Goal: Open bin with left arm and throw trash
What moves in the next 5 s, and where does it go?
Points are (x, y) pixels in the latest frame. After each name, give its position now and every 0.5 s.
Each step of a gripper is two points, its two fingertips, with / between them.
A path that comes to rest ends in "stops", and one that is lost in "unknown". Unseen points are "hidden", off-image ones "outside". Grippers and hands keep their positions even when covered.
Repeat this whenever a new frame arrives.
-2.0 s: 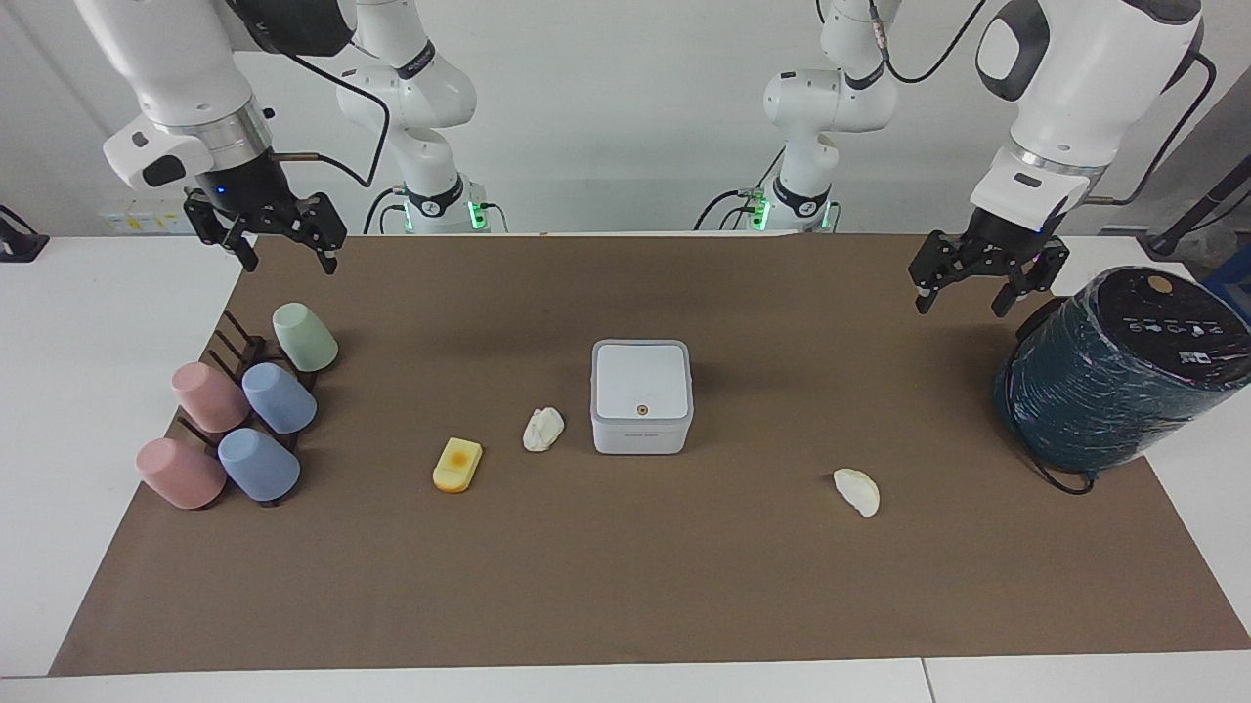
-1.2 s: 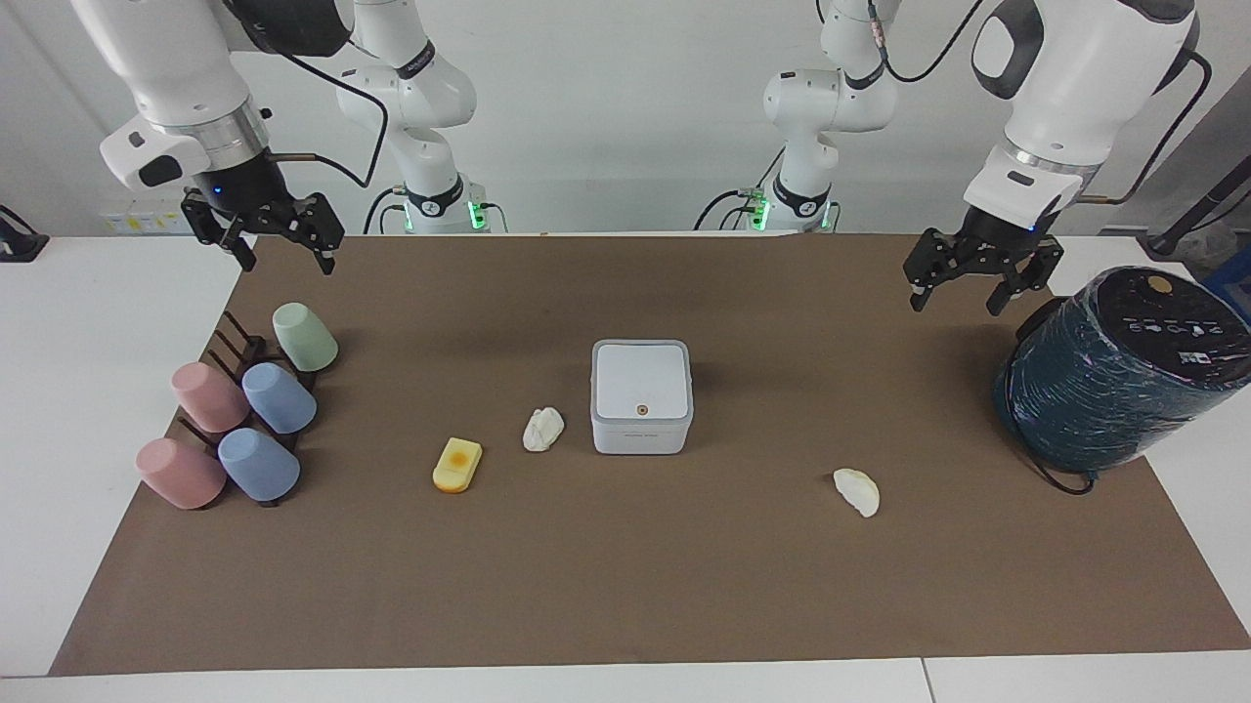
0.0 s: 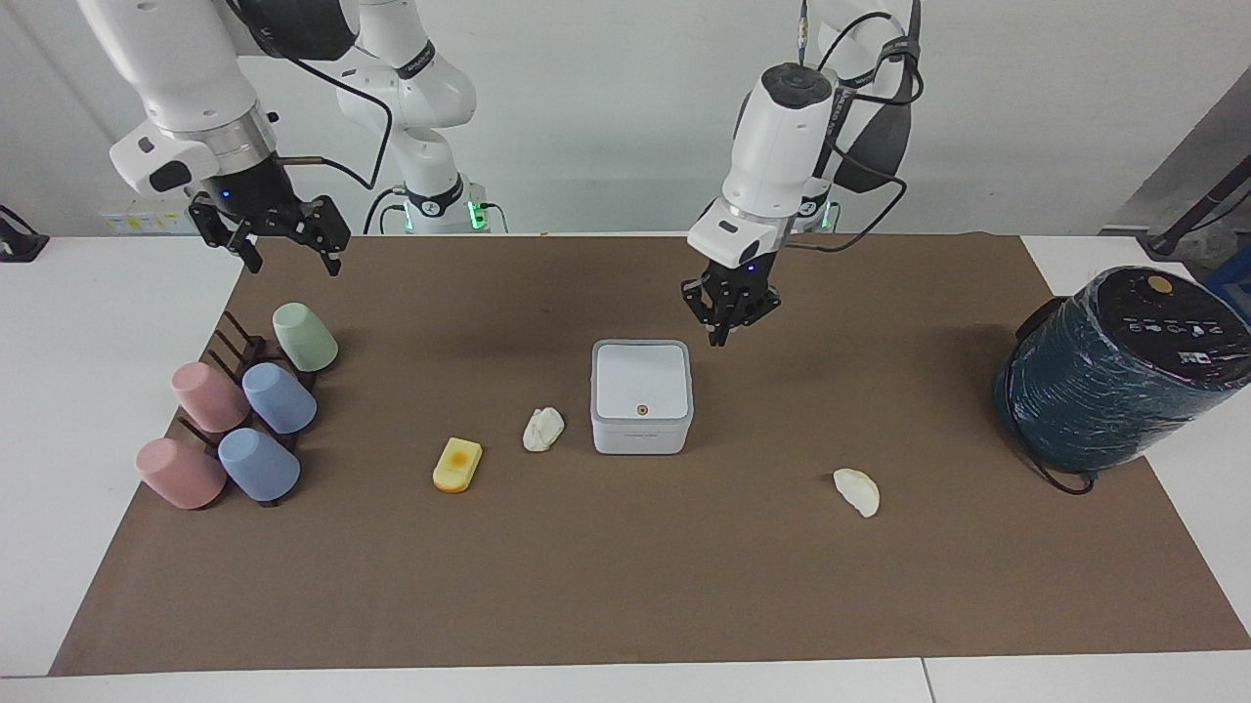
yellow sponge-like piece: (457, 465) (457, 465) (457, 465) (457, 465) (457, 465) (457, 466) (453, 463) (480, 443) (568, 414) (627, 397) (629, 390)
robot's left gripper: (713, 343)/(723, 343) (678, 369)/(678, 369) (650, 387)/(650, 388) (635, 398)/(636, 398) (661, 387)/(662, 387) (740, 405)/(779, 400) (810, 447)/(865, 438) (845, 499)/(896, 485) (847, 505)/(895, 491) (854, 501)/(867, 497) (846, 494)/(856, 492)
robot's right gripper: (260, 269)/(333, 271) (303, 319)/(374, 319) (354, 411)/(419, 410) (403, 453)/(462, 449) (420, 461)/(476, 456) (440, 463)/(481, 459) (453, 460)/(460, 459) (470, 428)/(475, 428) (575, 397)/(580, 397) (630, 391)/(635, 391) (630, 380)/(655, 383)

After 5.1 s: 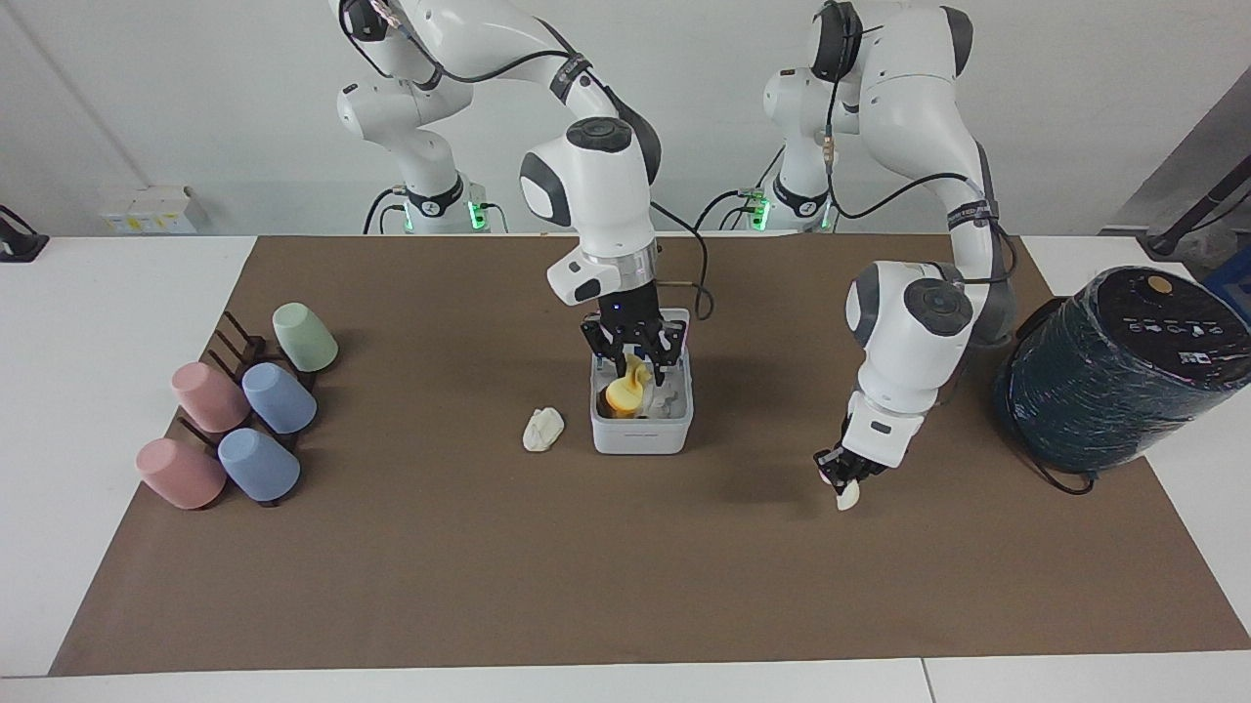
crumpled white paper wad: (543, 430) (543, 430) (543, 430) (543, 430) (543, 430) (542, 430) (534, 432) (534, 428) (574, 409) (641, 384) (663, 396)
white dumpling-shaped piece: (842, 486) (807, 457) (734, 417) (649, 380) (665, 385) stops
robot's left gripper: (841, 492)/(849, 490) (814, 463)/(820, 462) (708, 415)/(715, 414) (634, 381)/(659, 378) (623, 367)/(682, 361) (742, 370)/(805, 361) (905, 374)/(976, 373) (946, 320)/(1021, 320) (927, 316)/(999, 315) (914, 317)/(983, 317) (909, 316)/(977, 316)
robot's right gripper: (626, 379)/(658, 383) (611, 371)/(670, 379) (549, 401)/(610, 408) (499, 423)/(555, 433) (490, 427)/(542, 436) (509, 433)/(539, 438) (528, 437)/(529, 438) (533, 429)/(534, 429) (598, 402)/(599, 402) (623, 384)/(642, 386) (579, 384)/(633, 393)

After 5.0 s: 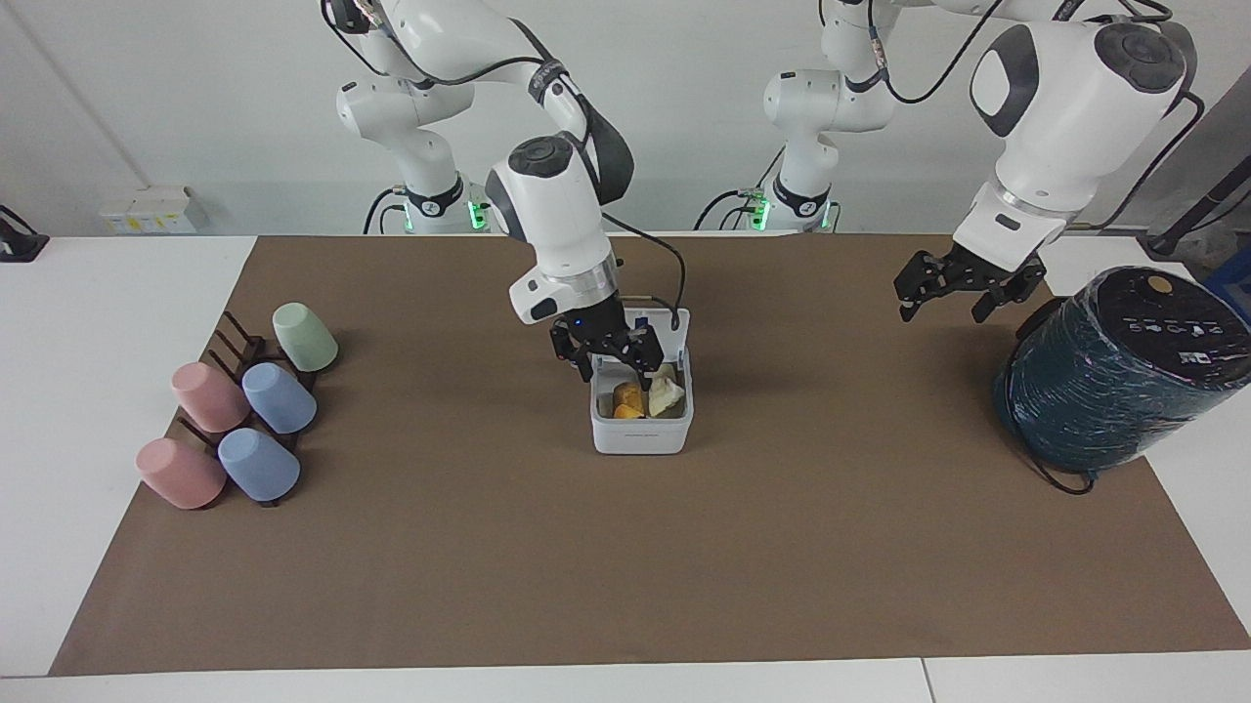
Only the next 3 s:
robot's right gripper: (587, 382)/(640, 390) (500, 389)/(556, 397) (361, 360)/(420, 366) (293, 318)/(360, 325) (300, 308)/(367, 313) (296, 303)/(365, 306) (285, 276)/(356, 279)

